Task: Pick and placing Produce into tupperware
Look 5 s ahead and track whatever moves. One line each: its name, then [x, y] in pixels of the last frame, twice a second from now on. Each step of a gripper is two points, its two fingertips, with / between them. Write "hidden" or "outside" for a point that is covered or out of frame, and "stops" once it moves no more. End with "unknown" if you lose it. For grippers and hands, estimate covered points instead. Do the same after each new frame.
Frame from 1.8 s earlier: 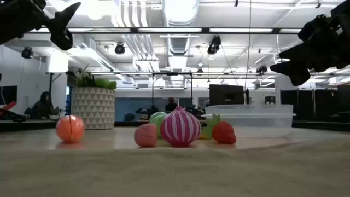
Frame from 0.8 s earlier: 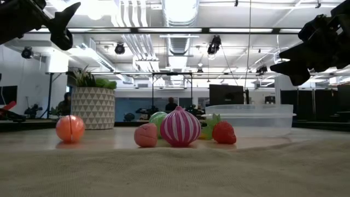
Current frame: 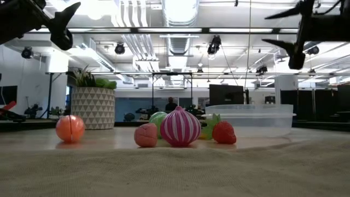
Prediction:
robot's right gripper: [261, 22]/[260, 39] [237, 2]/[242, 15] [228, 67]/[238, 69] [221, 103]/[231, 103] [214, 117]/[224, 117] [210, 122]/[219, 122] [213, 125]/[220, 125] [213, 127]/[218, 127] [212, 129]/[216, 129] [210, 130]/[216, 129] [208, 130]/[214, 129]

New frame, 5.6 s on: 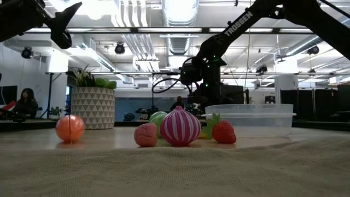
small pink toy food piece: hidden hidden [252, 98] [256, 107] [262, 120] [265, 125] stops
robot's left gripper: [81, 4]/outside [81, 4]/outside [81, 3]/outside [81, 3]/outside [81, 4]/outside [83, 8]/outside [85, 12]/outside [83, 9]/outside stops
robot's right gripper: [212, 129]/[215, 129] [218, 89]/[221, 90] [251, 95]/[254, 96] [259, 120]/[264, 119] [232, 97]/[240, 99] [244, 78]/[251, 84] [244, 112]/[265, 116] [227, 113]/[250, 115] [209, 110]/[234, 115] [204, 122]/[228, 126] [210, 128]/[235, 132]

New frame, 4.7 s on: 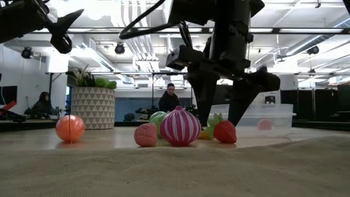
red toy strawberry: [223, 131] [224, 131] [223, 131] [222, 127] [220, 107] [236, 62] [258, 61] [266, 98] [273, 119] [276, 123] [276, 123]
robot's right gripper: [206, 125]/[230, 129] [212, 138]/[237, 141] [209, 137]/[234, 140] [218, 136]/[234, 138] [213, 116]/[228, 118] [231, 61]/[243, 63] [255, 65]/[266, 66] [260, 104]/[271, 104] [263, 115]/[277, 114] [227, 77]/[238, 81] [213, 91]/[216, 93]

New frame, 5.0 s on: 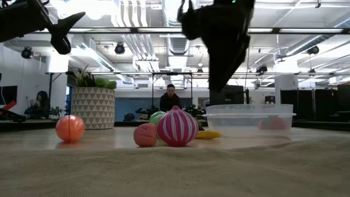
yellow toy corn: [205, 135] [205, 135] [205, 135] [205, 135] [205, 135] [205, 135] [205, 135] [203, 131] [200, 125] [206, 115] [245, 87]
robot's left gripper: [85, 12]/outside [85, 13]/outside [88, 18]/outside [88, 18]/outside [88, 18]/outside [89, 21]/[81, 2] stops
robot's right gripper: [213, 91]/[216, 93] [195, 108]/[198, 108] [193, 120]/[198, 118] [193, 125]/[197, 123] [192, 134]/[198, 132] [197, 137]/[200, 135] [200, 139]/[203, 138] [199, 139]/[202, 138] [197, 136]/[197, 136] [197, 117]/[197, 117] [235, 77]/[235, 77]

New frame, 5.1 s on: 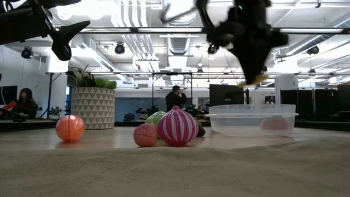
yellow toy corn: [253, 82] [269, 112] [270, 127] stops
purple striped toy onion: [177, 127] [177, 127] [177, 127] [177, 127] [177, 127] [177, 127] [177, 127] [179, 127] [180, 127] [182, 123] [191, 110]
robot's left gripper: [89, 22]/[81, 3] [89, 22]/[82, 3] [90, 25]/[83, 6] [90, 25]/[83, 7] [90, 26]/[84, 7] [91, 28]/[85, 10] stops
robot's right gripper: [251, 85]/[251, 85] [272, 117]/[272, 117] [243, 107]/[254, 108] [214, 81]/[219, 86] [207, 98]/[207, 102] [187, 95]/[181, 98] [179, 105]/[172, 105] [175, 118]/[170, 115] [176, 133]/[171, 128] [183, 141]/[177, 134] [181, 122]/[176, 120]

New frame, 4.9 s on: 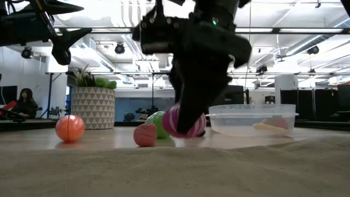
purple striped toy onion: [184, 120] [220, 73] [251, 79] [257, 107] [256, 120] stops
wrinkled pink toy produce: [145, 135] [145, 135] [145, 135] [145, 135] [145, 135] [145, 135] [145, 135] [141, 135] [135, 135] [140, 125] [148, 99]
robot's right gripper: [181, 132]/[177, 128] [219, 80]/[217, 80] [253, 98]/[264, 98] [244, 110]/[260, 110] [213, 75]/[219, 83] [167, 107]/[169, 107] [137, 109]/[143, 110] [145, 127]/[149, 126] [141, 141]/[147, 138] [130, 139]/[136, 138] [133, 138]/[138, 136]

